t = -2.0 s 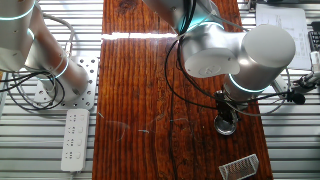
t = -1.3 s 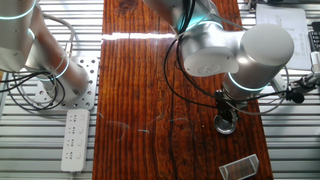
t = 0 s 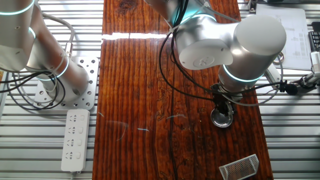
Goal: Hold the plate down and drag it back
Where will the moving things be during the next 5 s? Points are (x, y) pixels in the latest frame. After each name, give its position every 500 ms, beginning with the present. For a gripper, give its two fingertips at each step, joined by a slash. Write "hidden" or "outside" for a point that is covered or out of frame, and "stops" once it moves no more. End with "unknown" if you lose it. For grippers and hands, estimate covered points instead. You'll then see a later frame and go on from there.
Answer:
small round steel plate: (222, 117) (221, 115) (219, 114) (219, 113) (218, 111) stops
gripper: (218, 109)/(218, 110) (217, 107)/(217, 108) (216, 106)/(217, 107) (216, 105)/(216, 105) (216, 104)/(216, 105) stops

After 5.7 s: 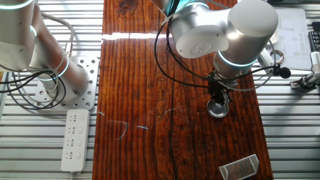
small round steel plate: (218, 107) (217, 105) (216, 103) (215, 102) (214, 100) (213, 98) (212, 94) (211, 93) (210, 91) stops
gripper: (214, 100)/(215, 100) (213, 98)/(214, 99) (213, 96)/(213, 97) (212, 93)/(212, 94) (211, 92)/(212, 92) (210, 90)/(211, 90) (209, 87)/(210, 88) (209, 86)/(209, 86) (208, 84)/(208, 85) stops

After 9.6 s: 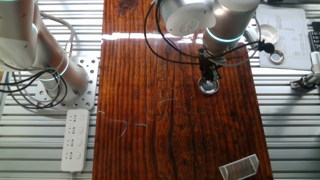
small round steel plate: (209, 85) (208, 83) (207, 80) (206, 78) (206, 77) (205, 75) (204, 73) (204, 72) stops
gripper: (205, 77)/(205, 78) (205, 75)/(205, 76) (204, 73)/(204, 74) (204, 72)/(204, 72) (203, 70)/(204, 71) (203, 69)/(203, 69) (202, 67)/(203, 68) (202, 66)/(202, 66) stops

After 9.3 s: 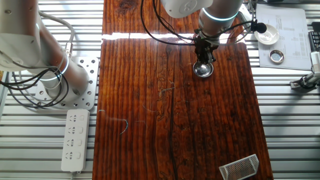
small round steel plate: (203, 69) (203, 66) (202, 63) (202, 61) (202, 59) (201, 58) (201, 57) (200, 55) (199, 53) (199, 51) (198, 50)
gripper: (200, 62)/(201, 63) (200, 59)/(200, 60) (199, 56)/(200, 57) (199, 55)/(200, 55) (199, 53)/(199, 54) (199, 52)/(199, 52) (198, 51)/(198, 51) (198, 49)/(198, 50) (197, 47)/(197, 47) stops

